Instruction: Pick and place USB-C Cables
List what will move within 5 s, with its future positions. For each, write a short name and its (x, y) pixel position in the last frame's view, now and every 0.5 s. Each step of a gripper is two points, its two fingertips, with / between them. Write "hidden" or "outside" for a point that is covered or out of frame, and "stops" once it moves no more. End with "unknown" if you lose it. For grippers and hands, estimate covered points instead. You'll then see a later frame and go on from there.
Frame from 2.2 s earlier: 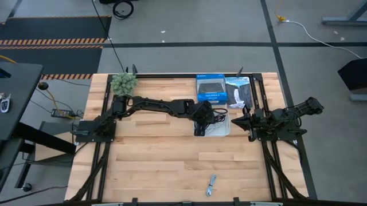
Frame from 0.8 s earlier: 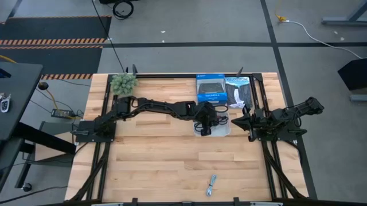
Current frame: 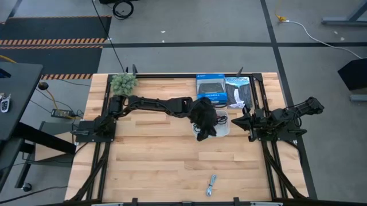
left gripper: (199, 139)/(215, 134) (199, 163)/(214, 156) (205, 178)/(215, 169) (207, 188)/(215, 175) (206, 196)/(216, 177) (206, 200)/(214, 179) (206, 197)/(210, 180) (207, 194)/(211, 178) (207, 191)/(211, 177) (206, 189)/(213, 178) (206, 188)/(213, 180)

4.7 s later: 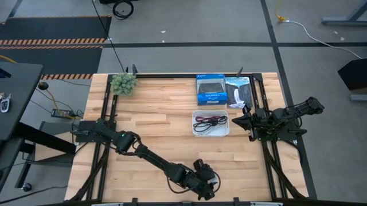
left gripper: (206, 189)/(213, 179) (206, 188)/(213, 180) (208, 185)/(211, 183) (208, 185)/(210, 183) (210, 185)/(213, 183) (212, 184)/(214, 182) (212, 181)/(214, 179) (211, 178)/(214, 176) (210, 168)/(212, 166) (208, 150)/(210, 148) (206, 132)/(207, 129)

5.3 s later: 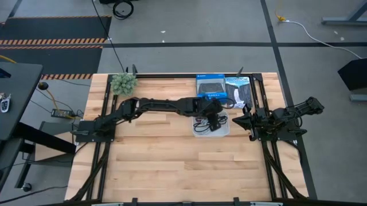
left gripper: (205, 121)/(206, 118) (205, 120)/(206, 117) (205, 122)/(207, 114) (207, 120)/(208, 115) (208, 118)/(208, 116) (191, 126)/(191, 124) (178, 136)/(178, 135) (152, 119)/(152, 118) (129, 113)/(129, 111) (124, 120)/(124, 118) (132, 127)/(132, 125)

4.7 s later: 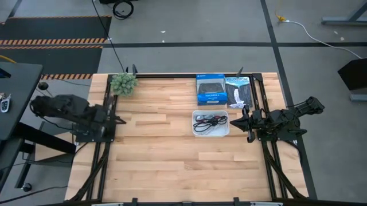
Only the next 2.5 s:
left gripper: (126, 124)/(126, 122) (136, 129)/(136, 127) (140, 131)/(140, 130) stops

